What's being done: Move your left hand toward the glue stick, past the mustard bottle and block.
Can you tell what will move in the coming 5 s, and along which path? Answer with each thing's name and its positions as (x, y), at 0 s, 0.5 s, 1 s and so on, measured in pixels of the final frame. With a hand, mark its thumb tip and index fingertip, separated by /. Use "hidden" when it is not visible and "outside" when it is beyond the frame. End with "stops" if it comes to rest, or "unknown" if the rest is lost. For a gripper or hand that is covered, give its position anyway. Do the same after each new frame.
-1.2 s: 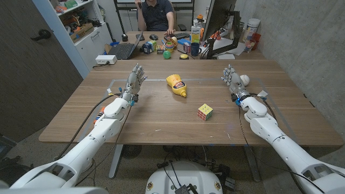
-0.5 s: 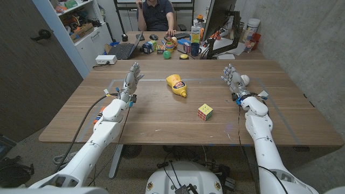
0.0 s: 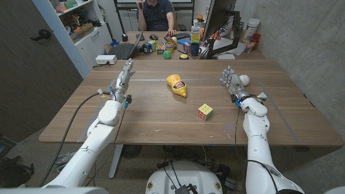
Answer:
left robot hand: (135, 72)/(132, 61) (129, 71)/(123, 59) (123, 70)/(114, 56) (116, 75)/(104, 60) (108, 85)/(92, 66) (107, 92)/(91, 75) (106, 100)/(90, 84) (108, 104)/(93, 90) (111, 107)/(98, 93) (112, 108)/(100, 95) (113, 109)/(102, 95)
right robot hand: (229, 66)/(224, 71) (226, 67)/(221, 71) (223, 67)/(218, 71) (221, 67)/(215, 71) (219, 66)/(213, 71) (219, 65)/(213, 70) (219, 64)/(213, 69) (220, 64)/(214, 69) stops

